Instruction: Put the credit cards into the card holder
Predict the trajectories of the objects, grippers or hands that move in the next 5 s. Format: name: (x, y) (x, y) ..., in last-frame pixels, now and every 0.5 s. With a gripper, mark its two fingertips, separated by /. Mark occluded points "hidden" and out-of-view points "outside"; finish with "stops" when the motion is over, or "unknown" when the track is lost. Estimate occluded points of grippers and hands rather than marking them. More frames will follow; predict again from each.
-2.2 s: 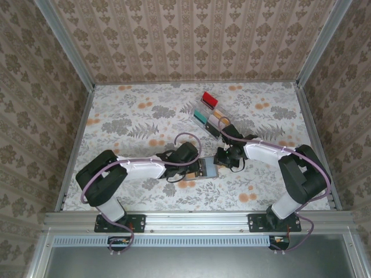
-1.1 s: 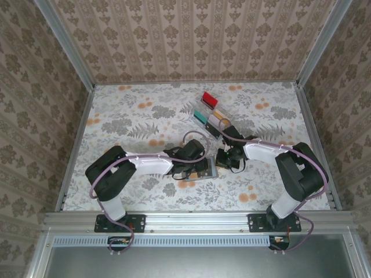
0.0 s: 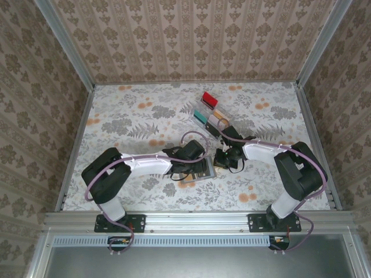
orange card: (221, 117) (221, 117) (221, 117) (221, 117) (221, 117) (221, 117) (219, 119) (216, 123) stops
black card: (212, 130) (212, 130) (212, 130) (212, 130) (212, 130) (212, 130) (209, 132) (206, 133) stops
robot's left gripper: (194, 167)/(203, 166) (195, 168)/(201, 167) (197, 169)/(202, 168) (198, 168)/(203, 167) (196, 163)/(204, 162) (185, 152)/(196, 150) (173, 149)/(186, 145) (170, 149)/(183, 146) stops
robot's right gripper: (215, 166)/(216, 166) (215, 166)/(216, 166) (215, 166)/(216, 166) (215, 166)/(216, 166) (217, 150)/(224, 152) (228, 105)/(238, 109) (221, 113)/(229, 117) (215, 121)/(222, 124) (214, 121)/(222, 119) (213, 124)/(220, 120) (212, 126)/(219, 121)

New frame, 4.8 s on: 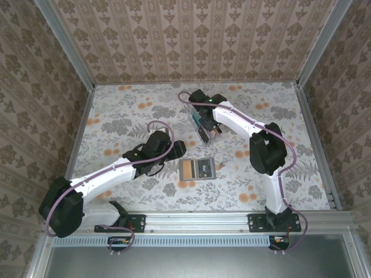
orange card: (214, 125) (215, 124) (216, 124) (218, 123) (219, 122) (214, 124) (203, 128) (196, 129) (199, 132) (209, 153) (213, 165)
robot's left gripper: (169, 150)/(182, 146) (169, 150)/(182, 147) (169, 150)/(182, 147) (169, 151)/(183, 147) (170, 151)/(183, 148) (173, 146)/(185, 141) (187, 138)/(194, 133) (191, 132)/(192, 131) (190, 131)/(192, 130) (176, 155)/(184, 151) (175, 167)/(184, 164)
robot's right gripper: (213, 125)/(219, 121) (214, 124)/(220, 119) (216, 122)/(219, 120) (218, 120)/(219, 119) (217, 118)/(217, 118) (218, 125)/(218, 125) (203, 130)/(203, 130) (201, 128)/(201, 128) (199, 128)/(199, 129) (212, 159)/(212, 159) (217, 164)/(217, 164)

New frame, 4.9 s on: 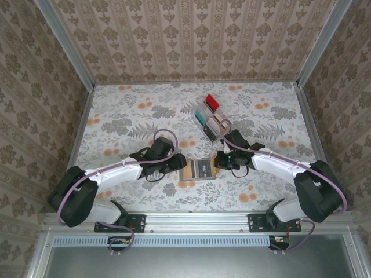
orange card: (213, 165) (213, 165) (207, 165) (202, 165) stops
robot's right gripper: (216, 164)/(216, 164) (217, 165)/(217, 165) (214, 163)/(214, 163) (203, 162)/(204, 162) (204, 162)/(204, 162) (204, 166)/(204, 166) stops

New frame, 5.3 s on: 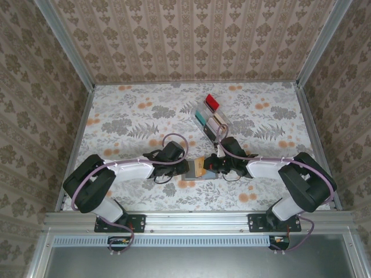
orange card: (201, 166) (202, 166) (200, 166) (197, 167) (195, 169) (194, 169) stops
robot's right gripper: (203, 166)/(203, 166) (204, 166)/(204, 166) (202, 166)/(202, 166) (198, 167)/(198, 168) (194, 168)/(198, 170) (199, 170)/(200, 170) (195, 169)/(197, 169) (196, 167)/(199, 168) (197, 168)/(199, 169) (195, 169)/(197, 169) (209, 140)/(215, 140)

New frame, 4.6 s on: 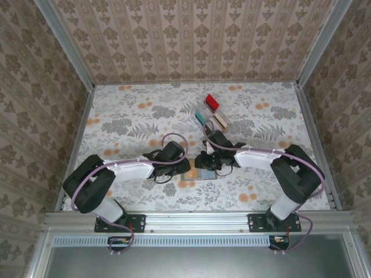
robot's left gripper: (180, 168)/(187, 167) (177, 166)/(187, 164) (176, 161)/(186, 158) stops
robot's right gripper: (195, 166)/(199, 167) (210, 136)/(216, 135) (209, 131)/(215, 129) (209, 132)/(214, 129) (210, 130)/(214, 127) (212, 129)/(214, 127) (212, 128)/(214, 126) (213, 128)/(215, 126) (214, 125)/(215, 125) (213, 124)/(214, 123) (211, 132)/(216, 129)

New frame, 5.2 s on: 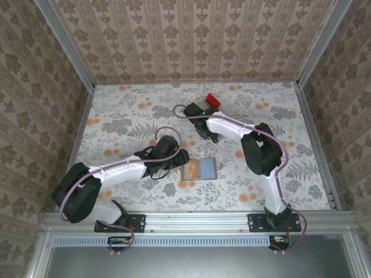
black card: hidden hidden hidden hidden (213, 131) (215, 127) (208, 128) (201, 129) (196, 136) (195, 151) (194, 166)
robot's left gripper: (175, 161)/(186, 157) (175, 161)/(186, 157) (176, 161)/(186, 158) (176, 161)/(186, 158) (176, 161)/(186, 158) (176, 158)/(187, 154) (183, 144)/(191, 138) (191, 135)/(196, 129) (194, 127)/(194, 127) (191, 148)/(191, 148) (192, 164)/(192, 164)
robot's right gripper: (212, 131)/(216, 128) (213, 130)/(216, 127) (215, 128)/(217, 126) (216, 126)/(216, 126) (216, 127)/(216, 127) (217, 124)/(217, 124) (209, 129)/(209, 129) (204, 130)/(204, 130) (204, 131)/(204, 131) (206, 151)/(208, 152) (212, 164)/(214, 165)

